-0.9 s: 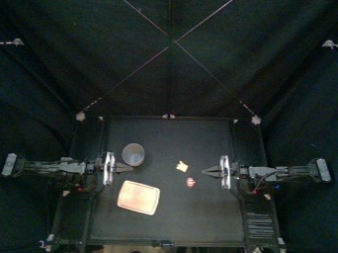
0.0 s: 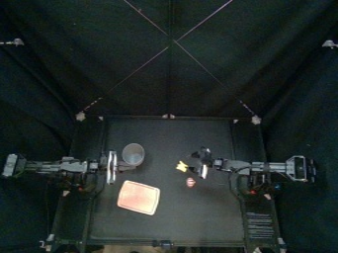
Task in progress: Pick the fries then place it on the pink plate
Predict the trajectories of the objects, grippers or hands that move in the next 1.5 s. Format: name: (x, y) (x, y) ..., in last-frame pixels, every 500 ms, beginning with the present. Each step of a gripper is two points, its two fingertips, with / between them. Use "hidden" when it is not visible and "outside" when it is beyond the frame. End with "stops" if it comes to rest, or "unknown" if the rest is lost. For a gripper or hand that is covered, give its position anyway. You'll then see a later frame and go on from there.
robot's right gripper: (188, 168)/(189, 157) (181, 169)/(184, 159) stops

